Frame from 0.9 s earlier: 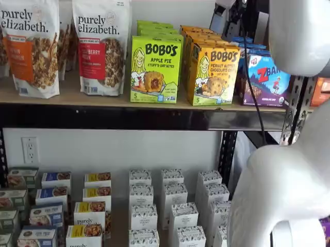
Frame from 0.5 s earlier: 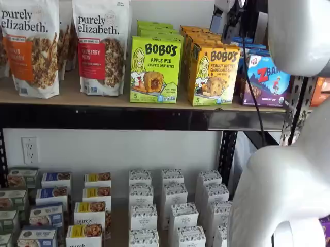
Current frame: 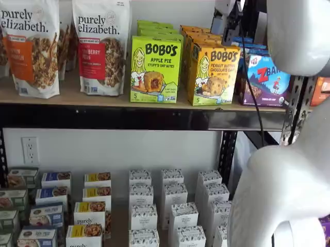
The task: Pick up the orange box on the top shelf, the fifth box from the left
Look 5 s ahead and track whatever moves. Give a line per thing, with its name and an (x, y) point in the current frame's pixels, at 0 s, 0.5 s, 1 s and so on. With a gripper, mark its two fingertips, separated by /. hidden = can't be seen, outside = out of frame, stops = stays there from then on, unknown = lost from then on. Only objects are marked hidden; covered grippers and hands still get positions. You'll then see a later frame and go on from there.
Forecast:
robot gripper: (225, 45)/(214, 34) (225, 48)/(214, 36) (224, 52)/(212, 40) (223, 56)/(212, 44) (223, 60)/(213, 48) (224, 62)/(213, 50) (224, 64)/(214, 52) (224, 66)/(214, 53) (224, 67)/(215, 56) (223, 67)/(217, 59) (223, 67)/(218, 58)

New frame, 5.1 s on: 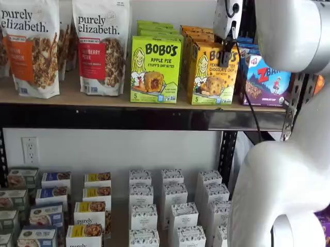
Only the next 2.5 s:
orange Bobo's peanut butter box: (213, 73) (213, 73) (214, 72) (219, 65) (228, 61) (240, 64)
robot gripper: (223, 67)/(218, 58) (223, 67)/(218, 58) (224, 66)/(219, 58) (229, 60)/(223, 51) (239, 55)/(233, 47) (252, 57)/(246, 48)

